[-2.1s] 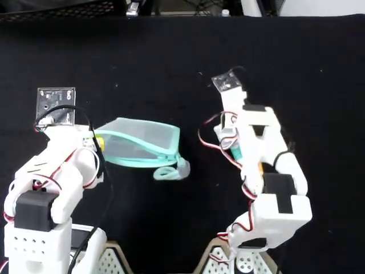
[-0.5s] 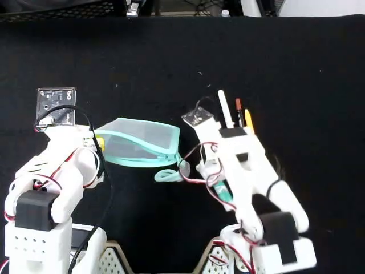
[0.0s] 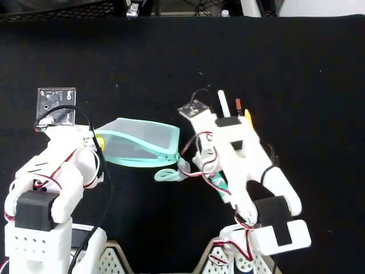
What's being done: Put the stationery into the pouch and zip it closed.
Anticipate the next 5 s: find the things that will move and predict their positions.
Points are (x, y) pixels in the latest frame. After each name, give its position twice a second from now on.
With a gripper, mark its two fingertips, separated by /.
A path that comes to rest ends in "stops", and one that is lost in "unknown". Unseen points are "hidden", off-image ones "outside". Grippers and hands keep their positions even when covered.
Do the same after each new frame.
green and white glue stick: (217, 182) (214, 180) (216, 169) (218, 159) (221, 148) (170, 144) (137, 144) (129, 143) (143, 132) hidden (140, 131)
right gripper: (203, 171)/(221, 163) (201, 172)/(215, 165) (202, 160)/(217, 152) (202, 148)/(219, 139) (203, 136)/(221, 126) (152, 138)/(166, 120) (118, 141)/(131, 121) (110, 139)/(123, 122) (127, 130)/(139, 114) (136, 141)/(152, 116) (210, 105)/(234, 97)

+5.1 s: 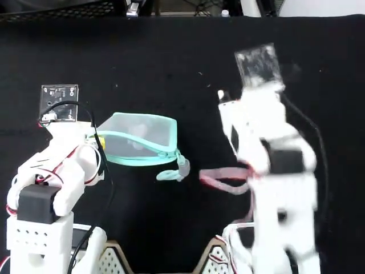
white pen: (229, 123) hidden hidden (229, 123) (233, 116) (232, 133) (225, 169) (220, 191) (220, 191) (220, 190) hidden
right gripper: (225, 98)/(251, 93) (217, 110)/(237, 104) (214, 101)/(232, 96) (218, 98)/(228, 95) (224, 88)/(232, 86) (222, 104)/(229, 102) (212, 141)/(219, 139) (205, 164)/(214, 160) (202, 164)/(215, 158) (203, 162)/(212, 159) (212, 152)/(220, 148)

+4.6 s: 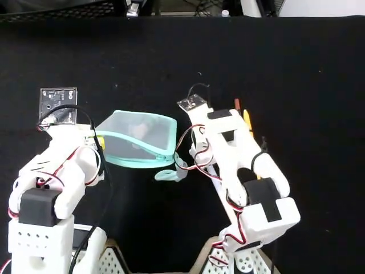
green and white glue stick: (143, 127) (143, 127) (144, 127) (144, 127) hidden (144, 127) (140, 125) (135, 122) (131, 119) stops
white pen: (220, 190) hidden (223, 143) (163, 139) (134, 146) (134, 154) (133, 150) (129, 143) (125, 136) stops
right gripper: (204, 162)/(211, 159) (214, 150)/(222, 146) (208, 127)/(221, 119) (151, 136)/(162, 123) (115, 138)/(123, 126) (120, 156)/(127, 144) (125, 159)/(133, 145) (127, 157)/(136, 140) (129, 155)/(140, 135) (205, 129)/(221, 120) (233, 115)/(251, 111)

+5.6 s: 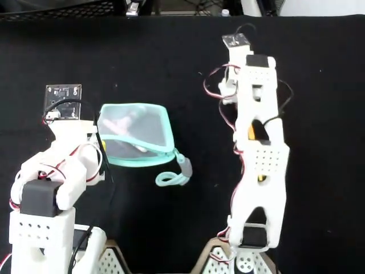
red and black pen: hidden (241, 131) (246, 120) (238, 155) (227, 187) (223, 194) (219, 194) (212, 178) (200, 140) (161, 139) (129, 148)
right gripper: (230, 108)/(246, 105) (234, 105)/(242, 104) (239, 92)/(246, 91) (228, 126)/(235, 124) (214, 163)/(221, 160) (206, 176)/(214, 170) (201, 176)/(210, 170) (197, 163)/(205, 158) (188, 138)/(199, 129) (150, 137)/(159, 127) (117, 145)/(125, 134)

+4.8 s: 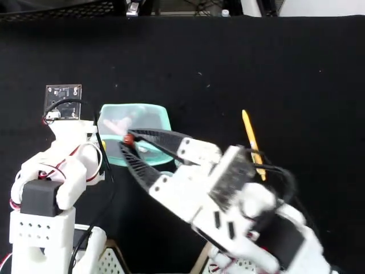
green and white glue stick: (131, 119) (133, 119) (135, 117) (137, 118) stops
white pen: (125, 136) (128, 135) (131, 130) stops
red and black pen: (133, 147) (123, 150) hidden hidden hidden hidden hidden hidden hidden hidden hidden
yellow pen: (254, 145) (254, 145) (254, 145) (254, 145) (254, 145) (254, 145) (254, 145) (249, 159) (238, 187) (232, 197) (221, 189)
right gripper: (120, 143)/(129, 131) (113, 148)/(119, 138) (127, 158)/(141, 132) (158, 157)/(183, 118) (224, 128)/(248, 116) (237, 125)/(257, 120) (240, 121)/(252, 118) (236, 133)/(242, 130) (221, 163)/(228, 159) (213, 176)/(220, 172) (196, 169)/(208, 160)

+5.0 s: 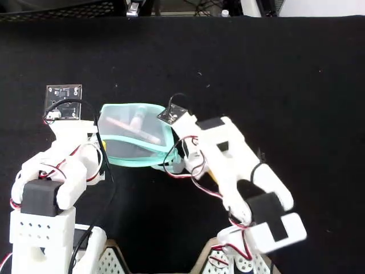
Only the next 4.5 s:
yellow pen: (221, 189) (224, 187) (224, 187) (229, 185) (216, 161) (177, 138) (139, 140) (134, 130) (134, 141) (133, 151)
right gripper: (196, 169)/(208, 160) (200, 164)/(211, 156) (202, 164)/(210, 158) (209, 161)/(216, 156) (201, 142)/(209, 137) (172, 129)/(181, 118) (129, 134)/(137, 123) (124, 124)/(132, 115) (133, 151)/(138, 141) (139, 173)/(143, 162)

